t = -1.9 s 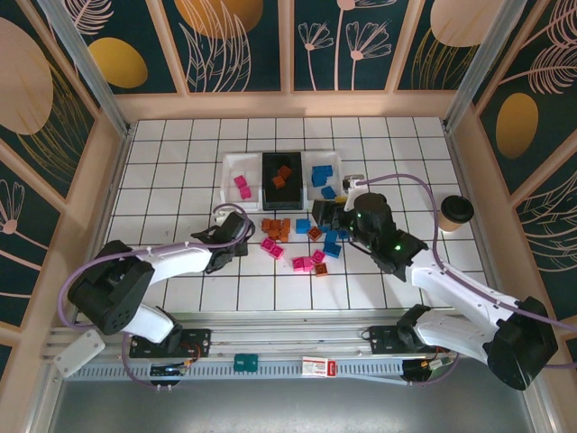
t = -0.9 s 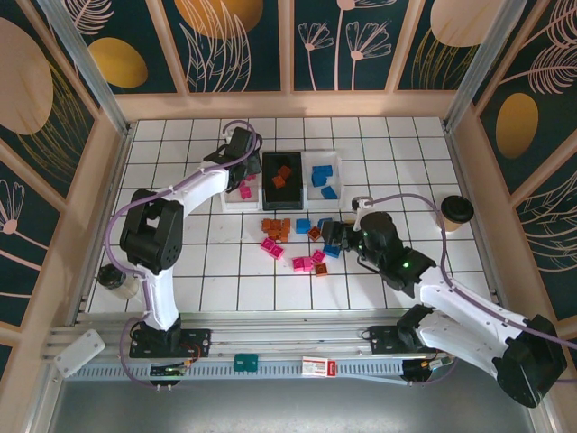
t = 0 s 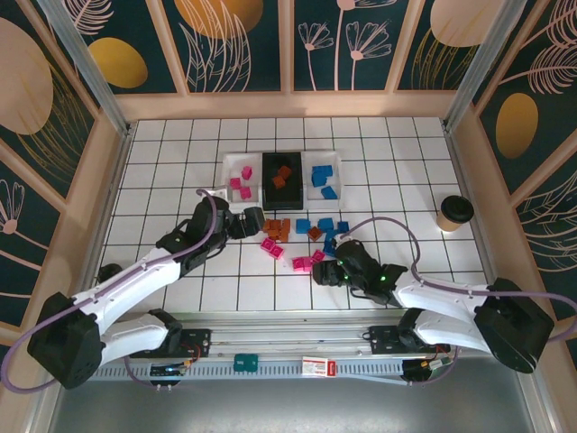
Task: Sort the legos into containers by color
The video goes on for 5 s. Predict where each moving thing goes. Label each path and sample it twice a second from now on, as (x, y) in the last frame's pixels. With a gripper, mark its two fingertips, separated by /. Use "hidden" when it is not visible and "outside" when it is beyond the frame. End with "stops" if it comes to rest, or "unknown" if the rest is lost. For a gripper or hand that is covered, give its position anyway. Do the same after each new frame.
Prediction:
robot's left gripper: (230, 218)/(259, 213) (226, 221)/(255, 215) (226, 221)/(255, 215) (220, 228)/(249, 221) (220, 238)/(248, 232) (238, 249)/(262, 248) (249, 243)/(267, 243) (250, 242)/(264, 241) (230, 241)/(254, 240) (238, 247)/(262, 248) (243, 247)/(252, 248)
robot's right gripper: (316, 268)/(335, 266) (310, 269)/(328, 264) (318, 270)/(326, 267) (303, 219)/(312, 217) (278, 177)/(289, 175) (279, 178)/(298, 176) (301, 203)/(320, 201) (308, 201)/(327, 200) (311, 204)/(330, 203) (313, 204)/(332, 204) (316, 208)/(335, 208)

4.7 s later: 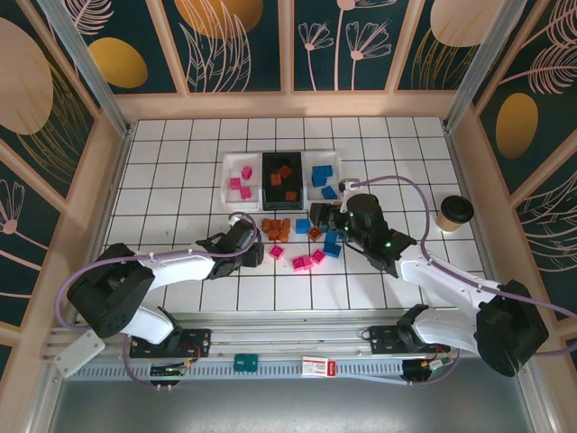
robot's left gripper: (241, 249)/(258, 250) (240, 229)/(249, 228) (239, 171)/(247, 169) (231, 168)/(253, 163) (234, 200)/(263, 195) (224, 220)/(253, 214) (223, 223)/(252, 218) (222, 223)/(251, 217) (221, 224)/(250, 219) (221, 233)/(249, 227) (231, 241)/(258, 238)
robot's right gripper: (314, 205)/(333, 205) (318, 208)/(337, 208) (320, 213)/(339, 212) (323, 224)/(342, 224) (337, 227)/(355, 230) (342, 226)/(357, 230) (339, 225)/(353, 228) (348, 226)/(362, 229) (343, 214)/(350, 215) (314, 174)/(321, 175) (313, 173)/(329, 176)

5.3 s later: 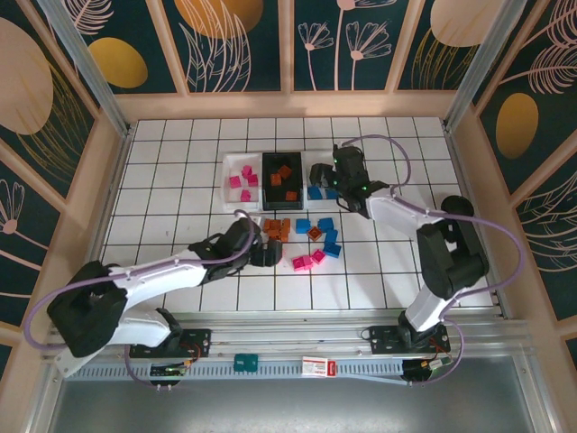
pink lego brick: (307, 262) (307, 262) (307, 262) (307, 262) (307, 262) (307, 262) (307, 262) hidden hidden (328, 283) (328, 283)
robot's left gripper: (251, 244)/(277, 248) (266, 246)/(283, 251) (268, 247)/(277, 250) (236, 195)/(246, 194) (233, 174)/(241, 172) (232, 171)/(256, 163) (234, 216)/(261, 211) (224, 223)/(252, 217) (224, 224)/(252, 218) stops
robot's right gripper: (316, 172)/(332, 174) (322, 190)/(339, 193) (327, 198)/(343, 201) (319, 221)/(336, 222) (320, 232)/(337, 232) (316, 253)/(332, 251) (308, 264)/(323, 261) (305, 260)/(314, 259) (305, 255)/(314, 253) (306, 262)/(322, 259) (315, 277)/(335, 273)

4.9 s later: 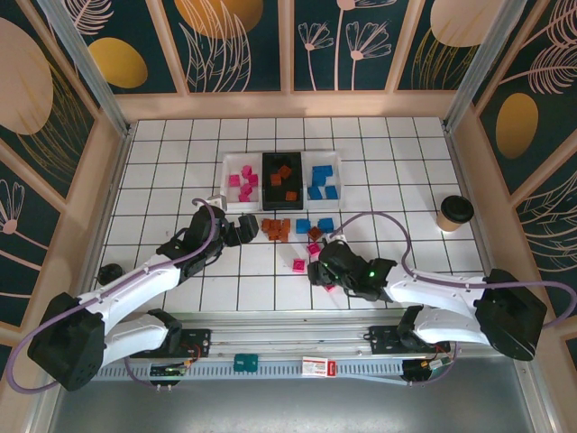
pink lego brick: (328, 283) hidden hidden hidden (235, 184) (236, 188) (237, 192) (237, 194) (237, 194) (237, 194) hidden
pink lego brick: (298, 265) (298, 265) (298, 265) (298, 265) (298, 265) hidden hidden hidden hidden (243, 184) (242, 183)
robot's left gripper: (224, 227)/(252, 221) (226, 230)/(253, 225) (220, 230)/(248, 223) (200, 238)/(228, 228) (215, 245)/(243, 238) (278, 254)/(302, 260) (287, 259)/(301, 263) (277, 245)/(287, 247) (235, 183)/(243, 180) (231, 171)/(253, 163) (218, 192)/(245, 183)
robot's right gripper: (313, 269)/(333, 266) (327, 285)/(336, 283) (290, 243)/(298, 240) (244, 183)/(252, 180) (246, 181)/(263, 177) (298, 203)/(316, 200) (319, 209)/(337, 207) (323, 213)/(341, 211) (323, 220)/(341, 219) (314, 238)/(331, 236) (301, 246)/(318, 242)

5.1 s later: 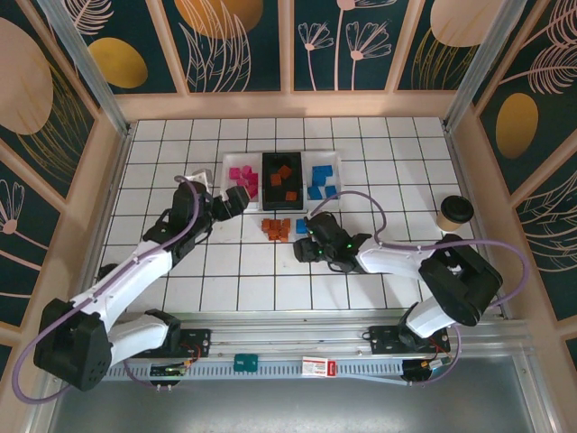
robot's left gripper: (216, 201)/(243, 192) (212, 212)/(238, 202) (205, 218)/(232, 208) (198, 229)/(225, 218) (199, 235)/(225, 223) (206, 235)/(231, 224) (210, 237)/(235, 226) (211, 237)/(236, 226) (213, 239)/(238, 228) (220, 241)/(245, 233) (238, 243)/(261, 241)
robot's right gripper: (299, 248)/(315, 244) (294, 258)/(310, 252) (282, 244)/(291, 241) (238, 174)/(246, 172) (233, 165)/(249, 162) (286, 222)/(304, 218) (326, 252)/(348, 250) (329, 253)/(344, 251) (322, 244)/(329, 243) (314, 185)/(320, 185) (309, 174)/(325, 175)

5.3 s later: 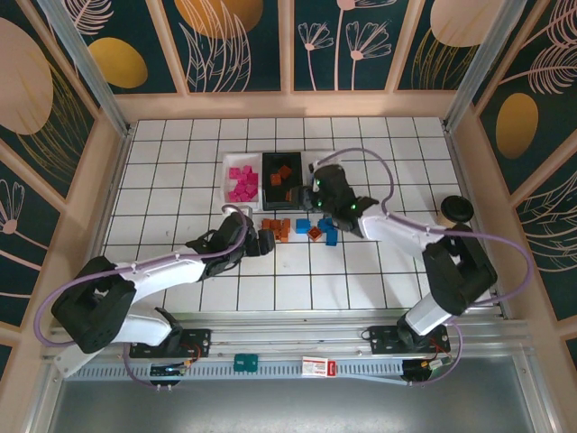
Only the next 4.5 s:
brown lego brick: (284, 235) (284, 235) (283, 234) (284, 212) (284, 195) (283, 192) stops
robot's left gripper: (246, 238)/(269, 236) (222, 228)/(251, 223) (217, 235)/(246, 230) (216, 236)/(246, 230) (218, 237)/(248, 232) (220, 239)/(250, 235) (241, 236)/(265, 235) (266, 234)/(284, 235) (270, 235)/(279, 236) (271, 211)/(280, 211)
robot's right gripper: (296, 193)/(313, 191) (282, 231)/(296, 230) (281, 236)/(291, 237) (288, 230)/(292, 230) (281, 182)/(285, 182) (272, 176)/(281, 177) (290, 186)/(301, 187) (313, 204)/(325, 206) (320, 206)/(332, 208) (324, 215)/(336, 217)

